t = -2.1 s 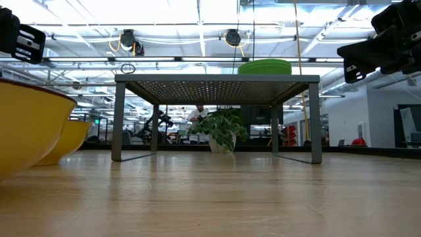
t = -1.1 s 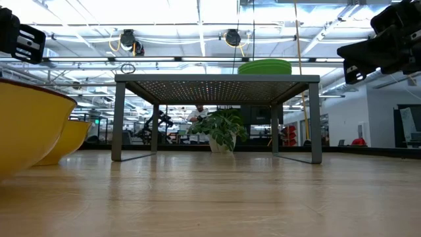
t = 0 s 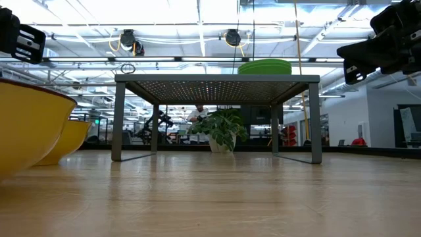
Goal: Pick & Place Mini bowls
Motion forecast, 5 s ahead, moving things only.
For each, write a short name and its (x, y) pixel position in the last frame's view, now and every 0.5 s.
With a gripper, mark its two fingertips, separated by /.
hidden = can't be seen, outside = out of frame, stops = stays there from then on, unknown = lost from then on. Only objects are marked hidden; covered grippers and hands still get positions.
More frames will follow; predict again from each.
robot's left gripper: (2, 8)/outside (2, 7)/outside (2, 8)/outside (2, 8)/outside (2, 8)/outside outside outside (22, 4)/outside (67, 16)/outside (42, 72)/(42, 58) (14, 110)/(19, 101)
robot's right gripper: (343, 66)/(343, 66) (343, 63)/(343, 63) (342, 48)/(342, 48) stops

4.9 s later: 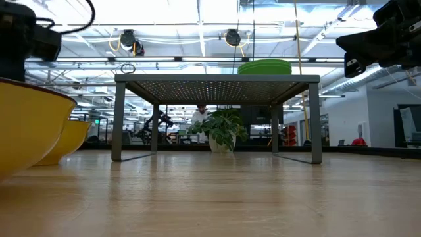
yellow mini bowl: (45, 141) (45, 141) (45, 141) (45, 141) (45, 141) (45, 141) (46, 141) (63, 121) (101, 71) (139, 21) (161, 43)
robot's left gripper: (18, 105)/(23, 96) (3, 125)/(10, 120) (1, 136)/(11, 131) (17, 135)/(26, 131) (43, 134)/(45, 132) (52, 133)/(45, 132) (50, 132)/(49, 132) (53, 127)/(53, 126) (92, 41)/(92, 41) (143, 7)/(143, 7) (172, 58)/(172, 58)

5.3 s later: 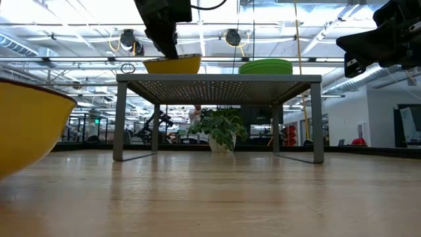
robot's left gripper: (176, 65)/(176, 65) (178, 66)/(178, 66) (178, 68)/(178, 67) (177, 70)/(178, 69) (172, 50)/(173, 49) (181, 32)/(182, 31) (177, 20)/(178, 18) (175, 31)/(175, 22) outside (100, 32)/(89, 11) (45, 45)/(50, 35)

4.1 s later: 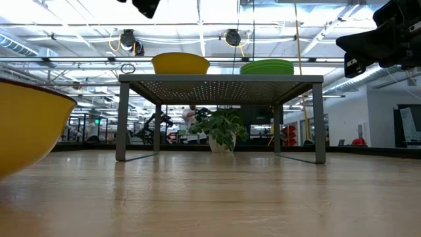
robot's left gripper: (158, 0)/outside (82, 39)/(76, 20) (36, 42)/(42, 32) outside outside outside outside (33, 133)/(40, 132) outside outside/(8, 130) (2, 132)/(11, 130)

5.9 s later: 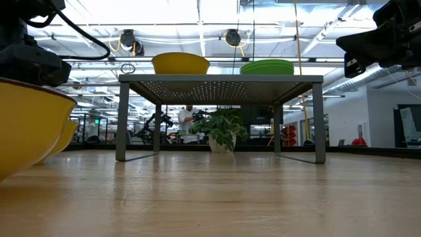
yellow mini bowl: (32, 141) (32, 141) (32, 141) (32, 141) (32, 141) (37, 141) (39, 141) (44, 120) hidden hidden hidden
robot's left gripper: (5, 132)/(14, 130) (6, 132)/(15, 130) (4, 132)/(13, 130) (7, 132)/(15, 130) (5, 132)/(13, 130) (7, 130)/(8, 129) (9, 130)/(9, 130) (29, 109)/(29, 109) (76, 54)/(76, 54) outside outside

